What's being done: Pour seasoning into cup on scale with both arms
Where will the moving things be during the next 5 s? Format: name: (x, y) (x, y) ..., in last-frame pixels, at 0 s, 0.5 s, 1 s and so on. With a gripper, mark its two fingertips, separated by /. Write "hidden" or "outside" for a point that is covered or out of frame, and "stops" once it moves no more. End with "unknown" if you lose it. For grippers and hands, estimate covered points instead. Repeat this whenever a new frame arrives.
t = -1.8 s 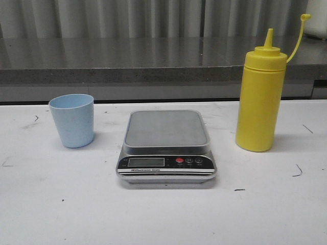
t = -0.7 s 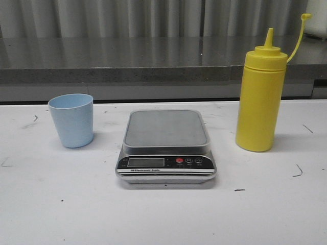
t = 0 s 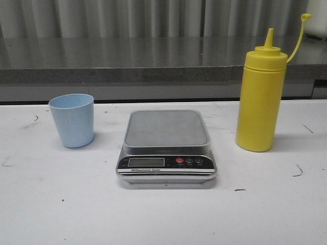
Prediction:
light blue cup: (73, 120) (73, 120) (73, 120) (73, 120) (72, 118) (72, 116) (112, 82) (157, 77) (166, 98) (163, 103) (163, 103)
robot's left gripper: outside outside outside (14, 78)/(43, 79) (45, 111)/(69, 113) (59, 114)/(62, 114) (91, 54)/(92, 54) (154, 68)/(155, 68) (151, 86)/(152, 86) (145, 96)/(156, 98) (121, 32)/(144, 33)

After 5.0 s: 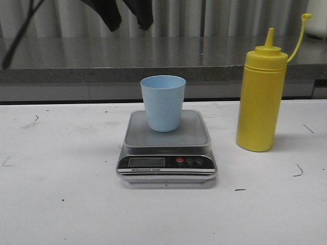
yellow squeeze bottle: (261, 96) (261, 96) (261, 96) (261, 96) (261, 96) (261, 96) (261, 96) (262, 96) (266, 85) (265, 49) (259, 39)
robot's left gripper: (117, 28)/(140, 28) outside outside stops
robot's right gripper: outside outside outside outside (317, 102)/outside (283, 93)/outside (250, 103)/(288, 98) (232, 108)/(266, 105) (234, 107)/(260, 104) (237, 64)/(262, 55) (257, 60)/(265, 37)

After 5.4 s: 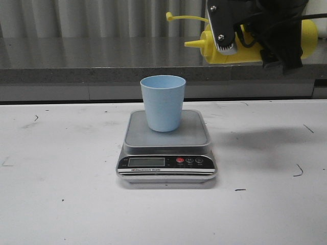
yellow squeeze bottle: (256, 42) (244, 37) (246, 29) (242, 27) (262, 31) (296, 39) (277, 62) (272, 79) (269, 93) stops
robot's right gripper: (259, 57)/(250, 32) (249, 48)/(237, 24) (249, 37)/(236, 11) (245, 40)/(240, 12) (258, 54)/(276, 31) (263, 58)/(289, 48) (241, 85)/(263, 77) (236, 103)/(258, 98) (234, 101)/(262, 94) (266, 107)/(301, 101) outside

